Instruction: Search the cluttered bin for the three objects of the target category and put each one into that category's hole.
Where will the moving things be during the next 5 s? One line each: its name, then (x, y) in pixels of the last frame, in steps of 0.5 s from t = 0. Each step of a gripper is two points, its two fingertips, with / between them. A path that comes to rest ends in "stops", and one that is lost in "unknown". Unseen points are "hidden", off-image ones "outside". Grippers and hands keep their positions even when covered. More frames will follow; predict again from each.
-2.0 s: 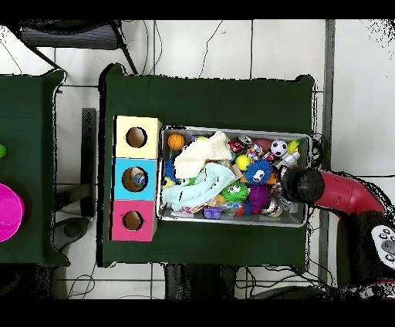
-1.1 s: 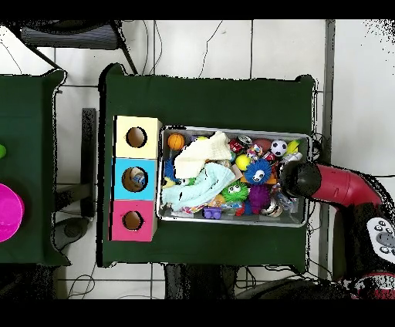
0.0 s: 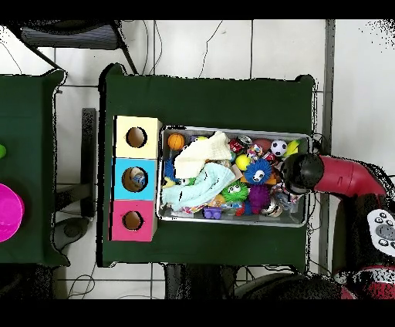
polka-dot cloth: (289, 188) (289, 188) (288, 189) (288, 190) (288, 189) (293, 182) (296, 171) (264, 157) (227, 147) (216, 144) (219, 154)
gripper: (290, 173)/(302, 175) (289, 177)/(301, 178) (288, 181)/(291, 181) (290, 183)/(290, 183) (295, 186)/(295, 186) (307, 183)/(307, 183) (300, 166)/(300, 166) (264, 151)/(264, 151) (223, 142)/(223, 142) (214, 138)/(214, 138) (220, 153)/(220, 153)

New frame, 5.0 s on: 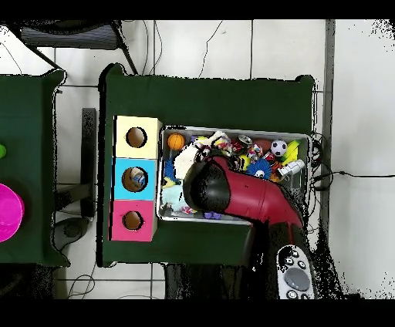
polka-dot cloth: (219, 154) (205, 184) (200, 187) (202, 190) (203, 193) stops
gripper: (220, 153)/(220, 153) (207, 176)/(207, 176) (198, 181)/(198, 181) (199, 177)/(211, 182) (213, 170)/(225, 176) (237, 166)/(249, 174) (263, 166)/(274, 174) (277, 175)/(288, 183) (285, 183)/(287, 184) (287, 176)/(287, 176) (284, 167)/(296, 172)

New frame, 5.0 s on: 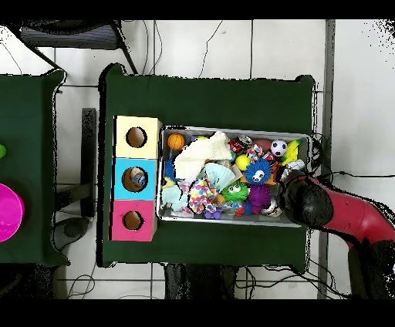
gripper: (284, 167)/(296, 172) (285, 169)/(296, 173) (277, 169)/(288, 173) (271, 172)/(283, 175) (269, 171)/(281, 173) (277, 172)/(290, 174) (277, 176)/(290, 178) (277, 185)/(289, 187) (288, 192)/(301, 194) (294, 195)/(307, 197) (294, 201)/(307, 203)

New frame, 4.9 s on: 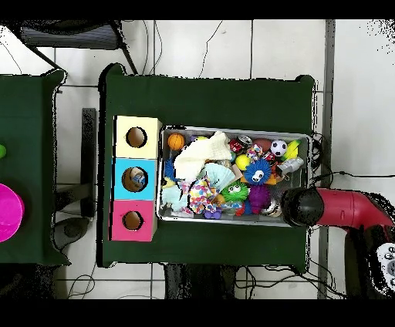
gripper: (294, 199)/(306, 202) (300, 208)/(312, 212) (302, 210)/(314, 214) (295, 206)/(307, 210) (290, 196)/(301, 199) (282, 197)/(293, 200) (279, 196)/(291, 199) (278, 197)/(290, 199) (280, 197)/(292, 199) (283, 200)/(295, 201) (283, 201)/(294, 203)

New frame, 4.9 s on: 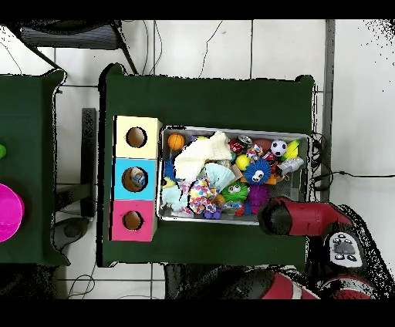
gripper: (283, 201)/(294, 203) (283, 201)/(294, 203) (285, 196)/(296, 198) (284, 189)/(296, 192) (283, 189)/(294, 192) (283, 191)/(294, 194) (284, 196)/(295, 200) (283, 196)/(294, 200) (282, 197)/(293, 201) (283, 201)/(294, 205) (282, 200)/(293, 204)

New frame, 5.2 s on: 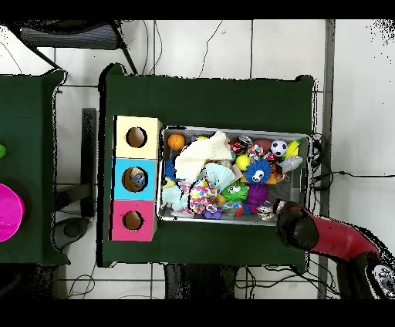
gripper: (282, 201)/(293, 205) (280, 205)/(291, 209) (279, 208)/(291, 212) (279, 207)/(290, 212) (280, 206)/(291, 211) (281, 201)/(292, 206) (281, 196)/(292, 201) (280, 197)/(291, 201) (271, 200)/(282, 203) (267, 195)/(279, 195) (272, 190)/(284, 190)

